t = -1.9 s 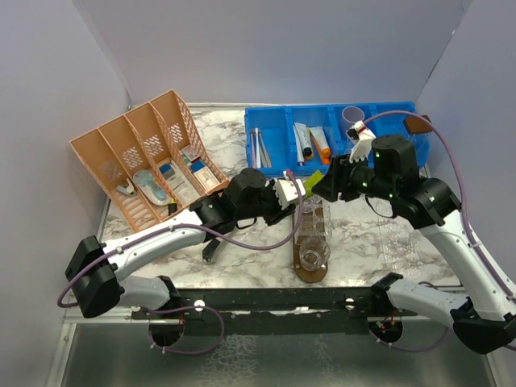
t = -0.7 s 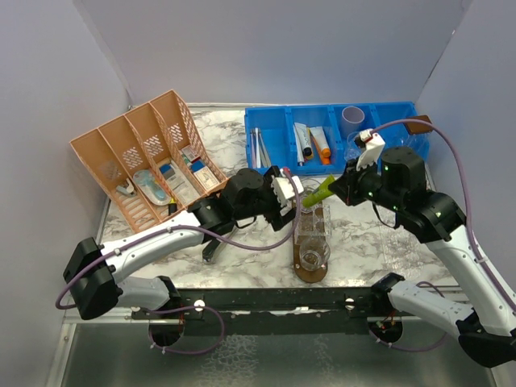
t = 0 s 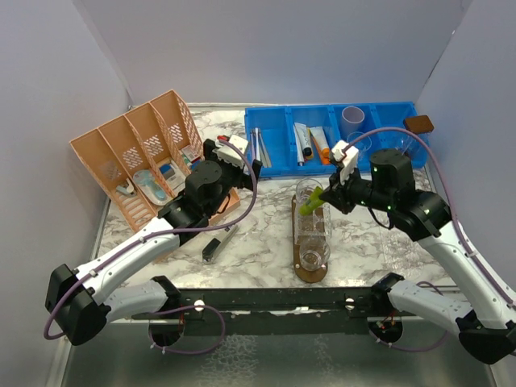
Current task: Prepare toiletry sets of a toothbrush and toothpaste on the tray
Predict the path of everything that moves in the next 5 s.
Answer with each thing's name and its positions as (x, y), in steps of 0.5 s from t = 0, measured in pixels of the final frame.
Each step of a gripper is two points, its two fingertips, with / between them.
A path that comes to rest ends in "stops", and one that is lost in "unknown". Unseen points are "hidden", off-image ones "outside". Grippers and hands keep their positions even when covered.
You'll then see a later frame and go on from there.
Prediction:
green toothpaste tube: (313, 201) (312, 202) (311, 204) (310, 205) (309, 206) (307, 208) (306, 210) stops
robot's right gripper: (320, 195)/(321, 194) (317, 195)/(318, 194) (316, 198)/(317, 197) (310, 199)/(311, 198) (309, 200)/(310, 199) (309, 202)/(309, 201) (306, 202)/(307, 201) (306, 204)/(307, 203) (304, 205)/(307, 201) (306, 185)/(315, 176) (313, 147)/(325, 144)

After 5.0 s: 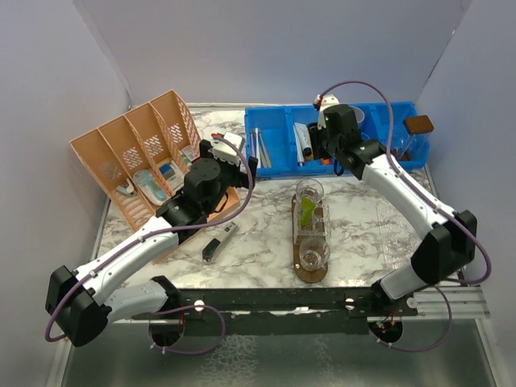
white toothpaste tube with black cap: (304, 140) (304, 140) (304, 140) (304, 140) (304, 139) (312, 134) (279, 141) (272, 141) (271, 142) (284, 154) (302, 170)
robot's left gripper: (226, 151)/(256, 162) (225, 151)/(255, 161) (224, 150)/(254, 160) (224, 148)/(255, 158) (224, 148)/(255, 158) (226, 149)/(256, 159) (258, 156)/(282, 169) (262, 168)/(284, 176) (269, 170)/(278, 174) (274, 171)/(282, 176) (296, 194)/(296, 203)
robot's right gripper: (313, 147)/(325, 143) (303, 141)/(314, 140) (300, 143)/(310, 142) (300, 144)/(309, 143) (301, 145)/(306, 145) (311, 141)/(315, 142) (282, 151)/(285, 151) (272, 153)/(275, 155) (267, 158)/(270, 159) (287, 158)/(302, 157) (312, 165)/(332, 156)

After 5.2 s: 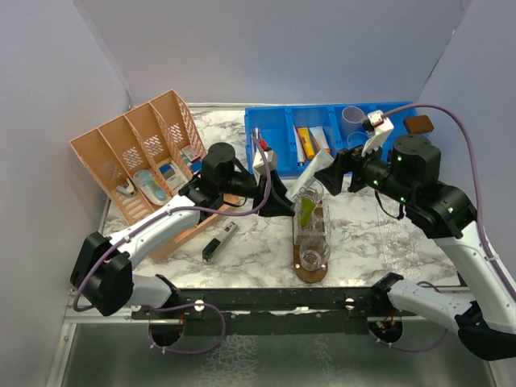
white toothpaste tube with black cap: (309, 177) (306, 188) (302, 199) (309, 200) (323, 204) (322, 211) (317, 212) (313, 213) stops
robot's left gripper: (297, 203)/(296, 212) (293, 213)/(289, 225) (291, 220)/(285, 232) (293, 212)/(284, 233) (275, 163)/(283, 194) (228, 143)/(256, 157) stops
robot's right gripper: (316, 174)/(339, 163) (313, 181)/(329, 166) (314, 189)/(320, 179) (324, 189)/(324, 187) (338, 192)/(339, 190) (326, 209)/(327, 207) (317, 205)/(318, 204) (314, 205)/(315, 204) (314, 203)/(315, 202) (315, 206)/(316, 205) (313, 208)/(314, 206)

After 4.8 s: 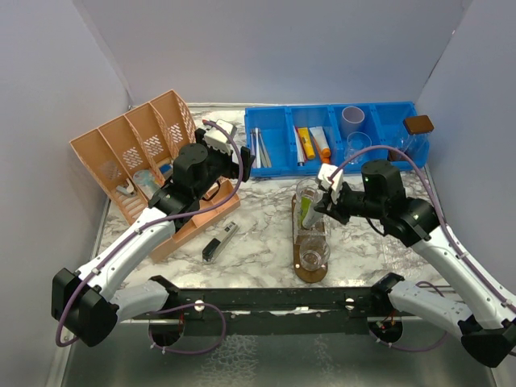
robot's left gripper: (225, 144)/(254, 156) (226, 144)/(254, 156) (226, 144)/(254, 156) (226, 144)/(255, 156) (226, 144)/(255, 156) (227, 146)/(255, 158) (244, 157)/(264, 161) (272, 142)/(278, 143) (259, 137)/(264, 138) (255, 138)/(262, 140) (255, 143)/(263, 144)
robot's right gripper: (315, 207)/(315, 206) (311, 207)/(311, 206) (306, 213)/(307, 212) (305, 215)/(306, 213) (304, 212)/(308, 202) (312, 192)/(326, 176) (321, 153)/(355, 145) (340, 145)/(375, 143) (341, 147)/(376, 145) (343, 154)/(377, 152) (343, 159)/(377, 157)

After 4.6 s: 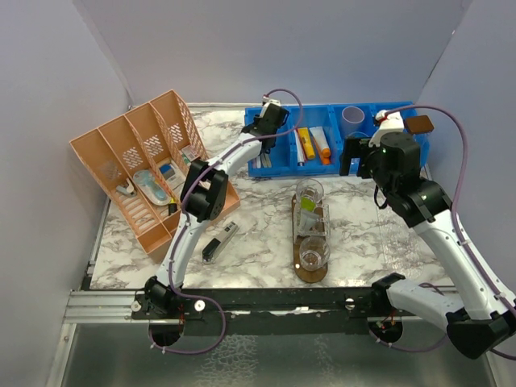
white toothbrush: (258, 148) (259, 148) (260, 148) (261, 148) (261, 148) (264, 140) (267, 127) (280, 147) (290, 168) (276, 154) (265, 145)
robot's left gripper: (255, 138)/(262, 140) (256, 144)/(263, 144) (259, 144)/(265, 144) (266, 145)/(270, 146) (267, 146)/(269, 146) (268, 130)/(270, 130) (268, 117)/(270, 117) (277, 118)/(279, 119) (289, 170)/(290, 172) (273, 121)/(275, 122) (271, 117)/(273, 117)
robot's right gripper: (342, 156)/(377, 154) (343, 160)/(377, 158) (342, 161)/(376, 159) (341, 165)/(375, 162) (341, 165)/(375, 163) (344, 165)/(378, 161) (344, 166)/(378, 162) (324, 175)/(351, 165) (301, 171)/(316, 169) (305, 158)/(321, 157) (327, 165)/(347, 160)

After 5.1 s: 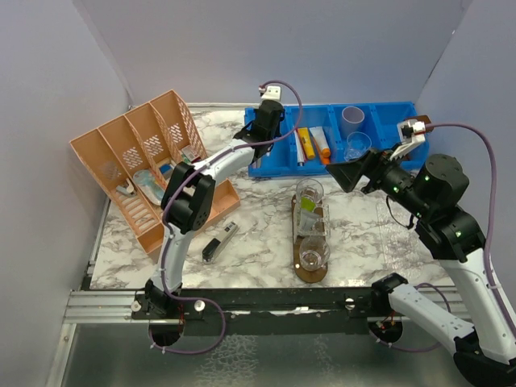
white toothbrush: (263, 143) (264, 146) (264, 148) (266, 148) (268, 148) (272, 137) (278, 117) (251, 188) (229, 251) (229, 275) hidden
robot's left gripper: (270, 123)/(271, 123) (269, 138)/(270, 138) (263, 142)/(270, 142) (267, 143)/(274, 144) (271, 146)/(272, 147) (268, 130)/(269, 130) (282, 109)/(282, 109) (286, 139)/(286, 140) (275, 142)/(276, 143) (241, 204)/(252, 206) (245, 268)/(261, 278)
robot's right gripper: (329, 165)/(350, 160) (330, 167)/(352, 162) (330, 171)/(351, 166) (329, 171)/(351, 167) (328, 172)/(350, 168) (329, 172)/(351, 168) (321, 165)/(343, 160) (301, 156)/(316, 149) (298, 150)/(310, 142) (305, 166)/(317, 156) (307, 175)/(319, 164)

